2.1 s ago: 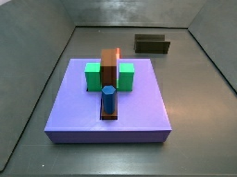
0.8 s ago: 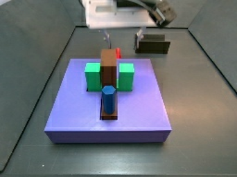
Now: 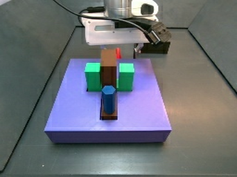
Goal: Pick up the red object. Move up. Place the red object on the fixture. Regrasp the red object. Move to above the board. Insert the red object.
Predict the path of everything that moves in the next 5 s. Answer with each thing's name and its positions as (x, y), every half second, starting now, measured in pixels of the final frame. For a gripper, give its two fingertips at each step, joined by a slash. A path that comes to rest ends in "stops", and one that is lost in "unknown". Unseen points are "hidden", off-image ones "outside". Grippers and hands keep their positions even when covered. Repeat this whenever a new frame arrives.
red peg: (118, 55) (118, 55) (118, 55) (117, 55) (114, 55) (114, 55) (113, 54) (117, 41) (127, 32) (136, 23) (143, 23)
gripper: (134, 61)/(109, 62) (133, 63)/(108, 64) (130, 65)/(106, 65) (123, 64)/(112, 65) (120, 65)/(109, 65) (119, 65)/(108, 65) (119, 63)/(108, 64) (120, 50)/(109, 51) (133, 34)/(122, 34) (142, 24)/(131, 24) (152, 24)/(141, 24)

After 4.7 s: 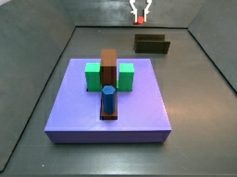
red peg: (139, 21) (146, 25) (151, 28) (154, 32) (158, 33) (157, 34) (155, 35) (154, 36) (152, 37) stops
gripper: (146, 21)/(135, 22) (155, 27)/(145, 27) (158, 28)/(147, 29) (160, 31)/(149, 32) (164, 33)/(153, 34) (163, 34)/(152, 35) (161, 36)/(150, 35) (160, 37)/(149, 37) (158, 38)/(148, 38) (165, 37)/(142, 37) (168, 27)/(143, 29)

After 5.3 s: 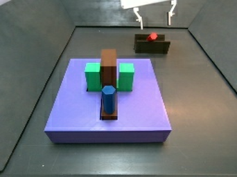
gripper: (168, 24)/(143, 29) (165, 26)/(139, 31) (166, 26)/(140, 29) (169, 25)/(143, 27) (170, 23)/(145, 25) (169, 27)/(144, 29) (167, 30)/(143, 31) (166, 34)/(143, 36) (164, 37)/(142, 38) (162, 38)/(140, 39) (161, 39)/(139, 39)

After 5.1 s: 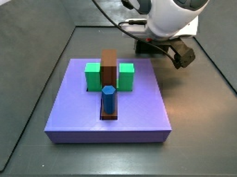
red peg: (152, 37) (152, 37) hidden hidden hidden hidden (156, 0) hidden hidden hidden hidden
gripper: (161, 39)/(139, 39) (161, 39)/(139, 39) (162, 39)/(139, 38) (156, 38)/(146, 38) (156, 39)/(145, 38) (155, 38)/(145, 38) (160, 14)/(149, 14) outside outside outside outside

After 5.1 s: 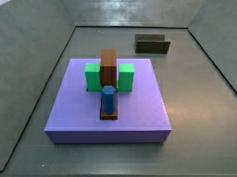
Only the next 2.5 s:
red peg: hidden (123, 0) (117, 12) (111, 37) (110, 43) (111, 53)
gripper: outside outside (125, 0)/(106, 0) (119, 34)/(103, 33) (118, 40)/(102, 40) (117, 51)/(103, 51)

